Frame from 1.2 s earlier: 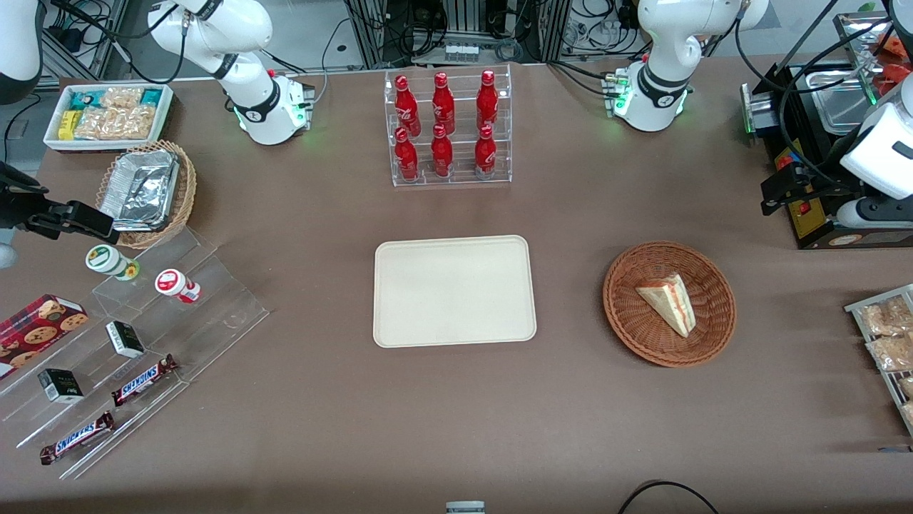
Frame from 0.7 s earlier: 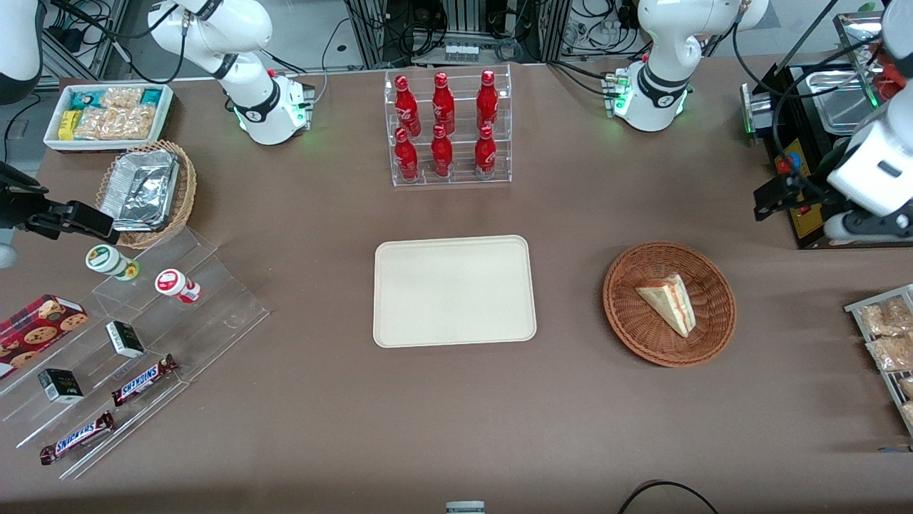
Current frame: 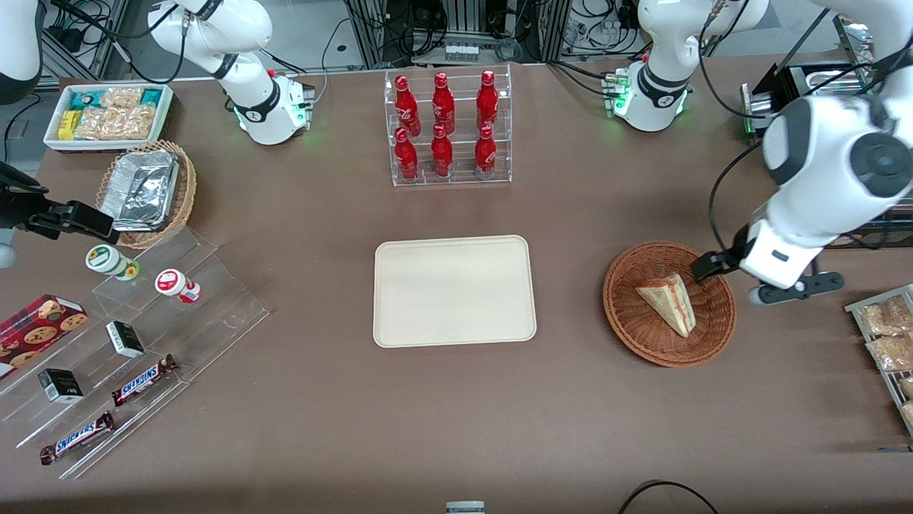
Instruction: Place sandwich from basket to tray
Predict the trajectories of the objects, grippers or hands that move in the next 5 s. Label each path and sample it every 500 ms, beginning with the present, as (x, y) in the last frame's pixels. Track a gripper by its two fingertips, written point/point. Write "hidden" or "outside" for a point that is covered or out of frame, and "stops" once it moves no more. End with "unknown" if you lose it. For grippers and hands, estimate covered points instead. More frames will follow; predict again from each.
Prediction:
triangular sandwich: (669, 303) (669, 303) (668, 304) (668, 305) (675, 299) (636, 296) (562, 296) (488, 296) (461, 292) (449, 287) (449, 287)
gripper: (697, 279)/(743, 268) (673, 291)/(708, 273) (661, 299)/(693, 282) (658, 301)/(678, 291) (674, 294)/(684, 289) (636, 281)/(645, 278) (531, 277)/(539, 277) (479, 280)/(487, 280) (455, 278)/(462, 278) (448, 275)/(455, 275) (439, 278)/(465, 280)

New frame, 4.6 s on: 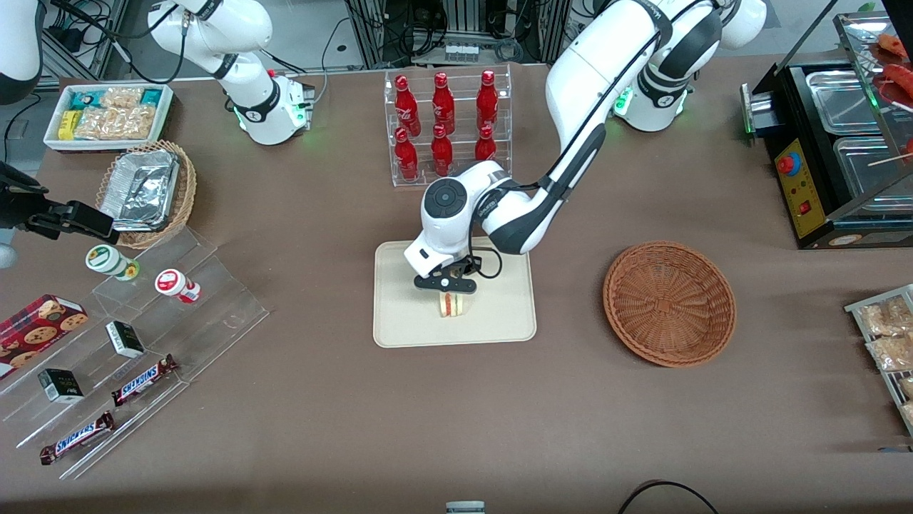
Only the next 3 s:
gripper: (448, 275)/(457, 276) (433, 279)/(467, 281) (456, 282)/(500, 280) (554, 281)/(605, 272) (664, 246)/(722, 240) (725, 199)/(785, 197) (737, 200)/(798, 197)

